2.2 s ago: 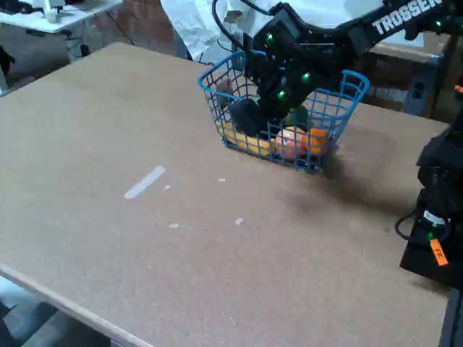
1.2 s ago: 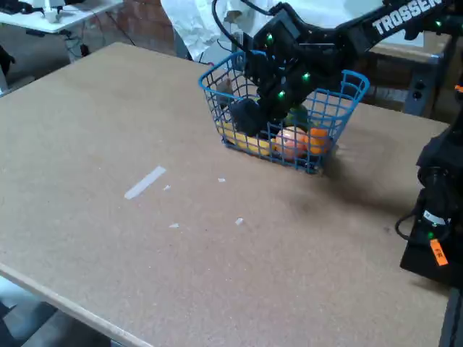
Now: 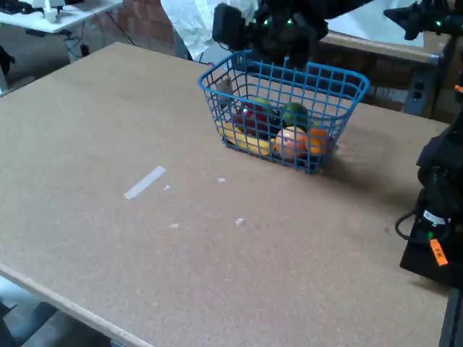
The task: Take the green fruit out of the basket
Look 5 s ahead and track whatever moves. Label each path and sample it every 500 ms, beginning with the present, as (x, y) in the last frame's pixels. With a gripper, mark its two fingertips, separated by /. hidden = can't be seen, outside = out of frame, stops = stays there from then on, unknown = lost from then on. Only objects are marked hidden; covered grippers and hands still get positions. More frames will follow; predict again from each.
gripper: (232, 50)/(244, 53) (260, 31)/(270, 39) (285, 39)/(294, 48) (295, 49)/(305, 60) (288, 62)/(306, 80) (295, 69)/(316, 92) (286, 90)/(308, 111) (289, 99)/(311, 119) (286, 103)/(307, 123) (289, 104)/(301, 116) (291, 108)/(302, 118)

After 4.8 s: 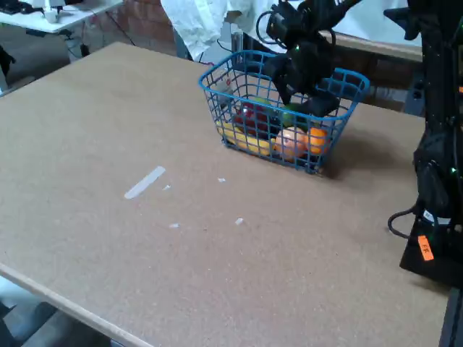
dark green lime: (294, 116) (294, 118) (293, 118) (289, 110) (287, 85) (274, 60) (258, 37) (241, 37) (221, 71) (202, 105) (191, 135)
gripper: (290, 106)/(301, 116) (291, 110)/(303, 119) (291, 110)/(302, 118) (287, 104)/(298, 113) (286, 76)/(297, 86) (287, 37)/(298, 50) (265, 12)/(277, 26) (230, 17)/(243, 29) (198, 40)/(212, 49) (184, 90)/(200, 95) (184, 125)/(200, 127)

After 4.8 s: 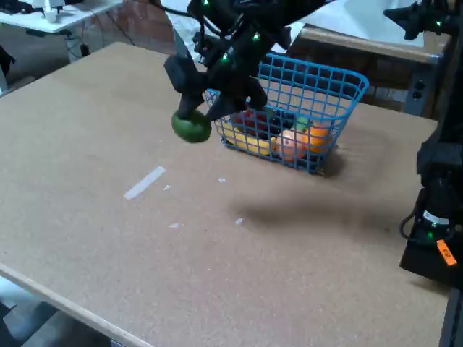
dark green lime: (191, 126) (190, 148) (189, 170) (190, 183) (190, 192) (185, 203) (186, 208) (184, 210) (183, 212) (180, 214) (182, 217)
gripper: (183, 116)/(199, 119) (181, 139)/(198, 140) (178, 163)/(195, 162) (181, 178)/(198, 175) (182, 184)/(197, 180) (176, 199)/(192, 194) (176, 204)/(192, 199) (176, 207)/(191, 202) (174, 207)/(190, 202) (171, 210)/(186, 204) (172, 211)/(188, 205)

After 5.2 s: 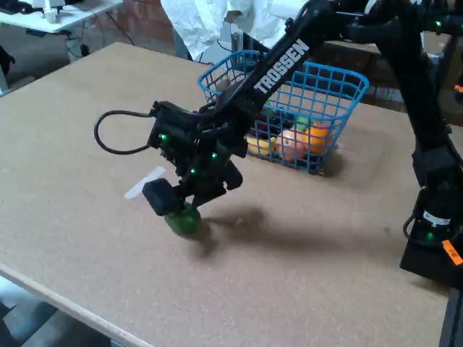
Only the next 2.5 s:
gripper: (174, 213)/(189, 207) (172, 213)/(187, 207) (167, 214)/(190, 205) (162, 201)/(186, 193) (146, 139)/(169, 134) (165, 17)/(185, 16)

